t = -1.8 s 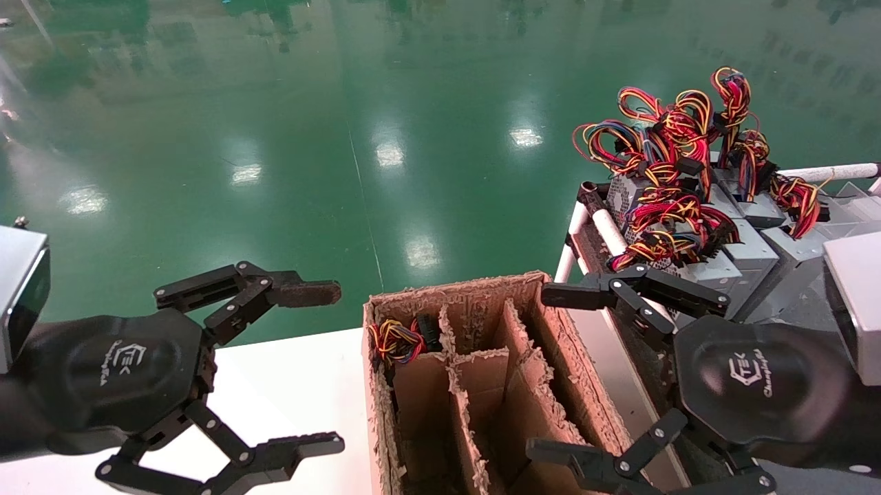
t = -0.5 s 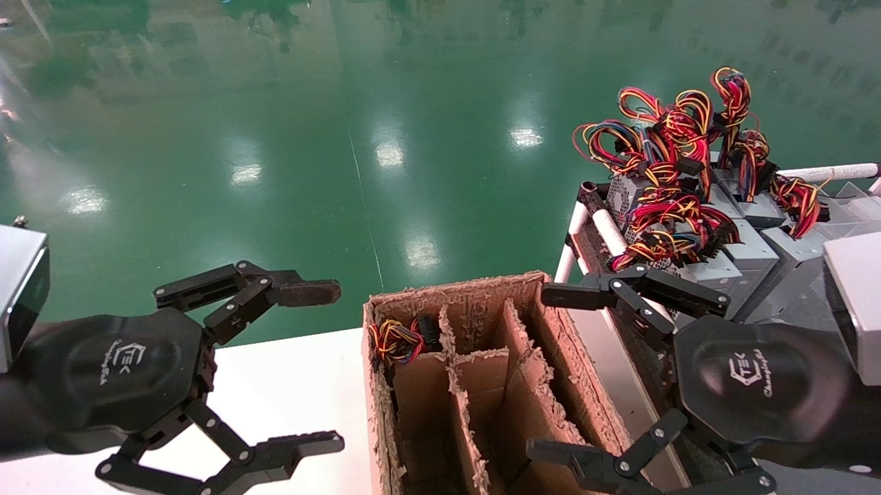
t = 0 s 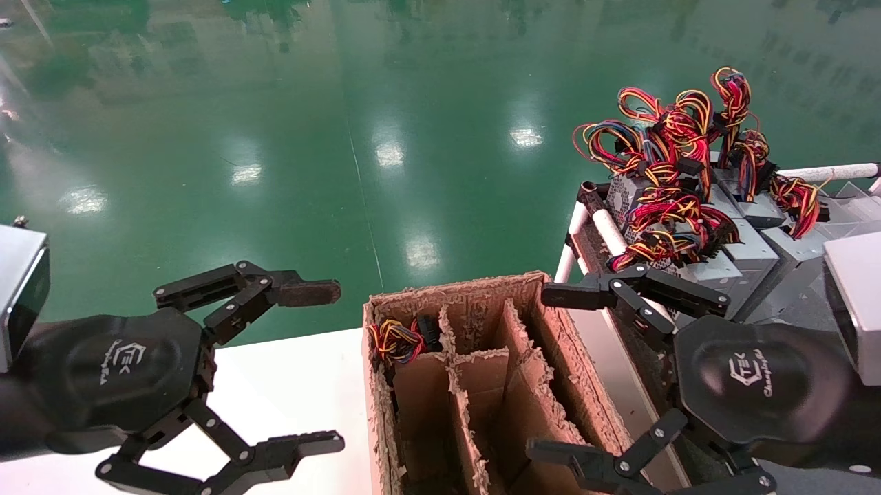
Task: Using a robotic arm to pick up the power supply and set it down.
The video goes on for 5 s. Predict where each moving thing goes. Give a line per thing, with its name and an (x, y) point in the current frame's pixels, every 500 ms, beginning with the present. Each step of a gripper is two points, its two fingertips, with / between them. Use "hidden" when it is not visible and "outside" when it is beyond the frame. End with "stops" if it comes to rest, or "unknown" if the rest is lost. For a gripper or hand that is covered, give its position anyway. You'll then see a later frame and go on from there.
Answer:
robot's left gripper: (334, 445)/(339, 291) (341, 435)/(344, 297) (357, 403)/(358, 318) (365, 371)/(365, 344) (366, 362)/(366, 352) (365, 375)/(365, 340) (355, 408)/(356, 314) (339, 438)/(342, 295) (334, 445)/(339, 291) stops
robot's right gripper: (533, 446)/(540, 323) (533, 446)/(540, 323) (533, 446)/(540, 323) (533, 446)/(540, 323) (533, 446)/(540, 323) (534, 441)/(542, 320) (519, 406)/(535, 319) (451, 384)/(474, 322) (395, 375)/(421, 319) (377, 368)/(401, 323) (378, 358)/(392, 334)

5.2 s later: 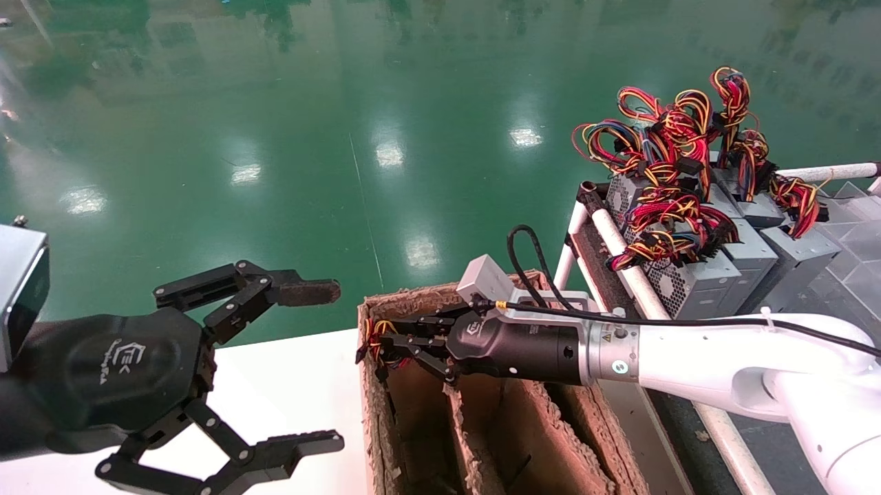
gray power supply with colored cables: (407, 377) (409, 366) (414, 340) (438, 283) (497, 242) (591, 260) (652, 274) (715, 289) (782, 311) (781, 300) (742, 303)
robot's right gripper: (381, 354)/(390, 338) (387, 335)/(390, 330) (402, 284)/(404, 281) (440, 197)/(442, 194) (528, 120)/(530, 117) (637, 122)/(639, 118) (730, 135)/(731, 132) (824, 148)/(826, 145) outside (864, 193)/(866, 191) (811, 195)/(814, 193)

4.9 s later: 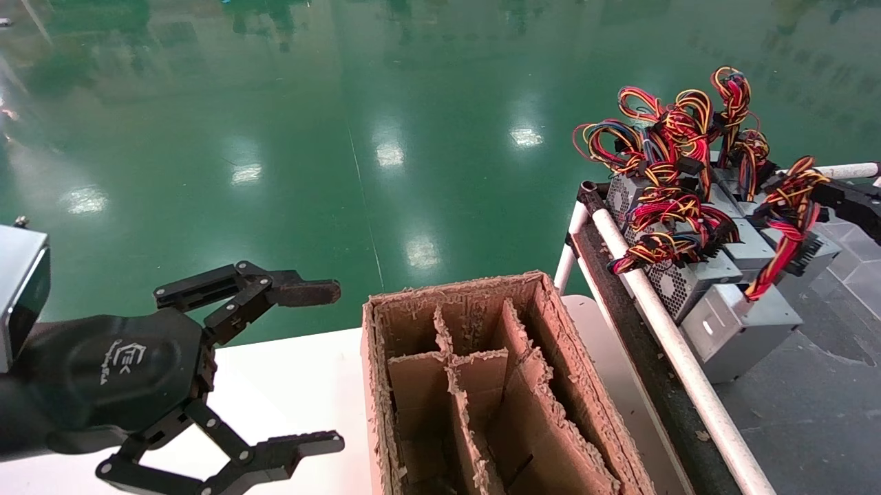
robot's right gripper: (818, 195)/(820, 193) (799, 196)/(804, 191) (778, 177)/(796, 161) (713, 209)/(739, 170) (651, 260)/(673, 199) (588, 337)/(602, 251) (533, 447)/(541, 324) (528, 460)/(535, 331) (531, 451)/(538, 326) stops

